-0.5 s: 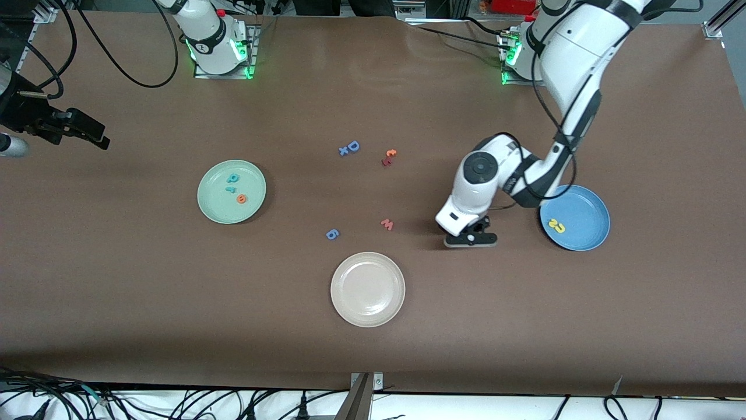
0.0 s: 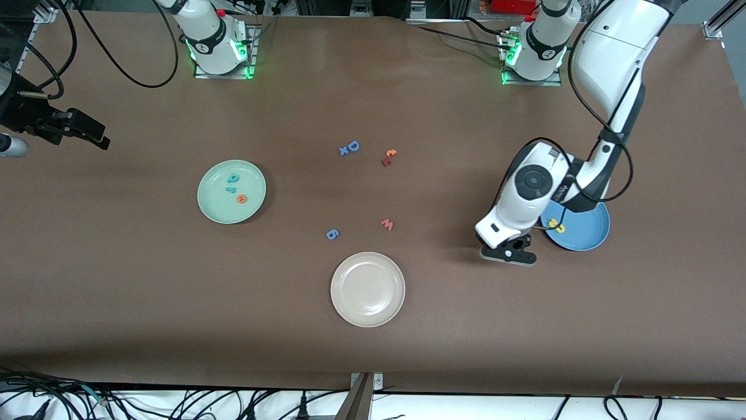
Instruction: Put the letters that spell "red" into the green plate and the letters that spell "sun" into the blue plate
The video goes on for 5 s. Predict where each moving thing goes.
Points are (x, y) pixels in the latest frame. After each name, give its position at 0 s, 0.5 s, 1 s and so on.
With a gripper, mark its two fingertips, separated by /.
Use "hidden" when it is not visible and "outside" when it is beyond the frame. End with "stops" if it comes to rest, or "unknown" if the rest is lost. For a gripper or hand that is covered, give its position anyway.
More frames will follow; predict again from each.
robot's left gripper: (491, 247)/(500, 249) (535, 248)/(544, 251) (556, 234)/(564, 238) (563, 228)/(580, 239) (568, 230)/(602, 245) (592, 223)/(636, 234) (595, 198)/(642, 203) (589, 180)/(635, 185) (589, 173)/(635, 178) (593, 168)/(639, 171) (597, 166)/(644, 168)

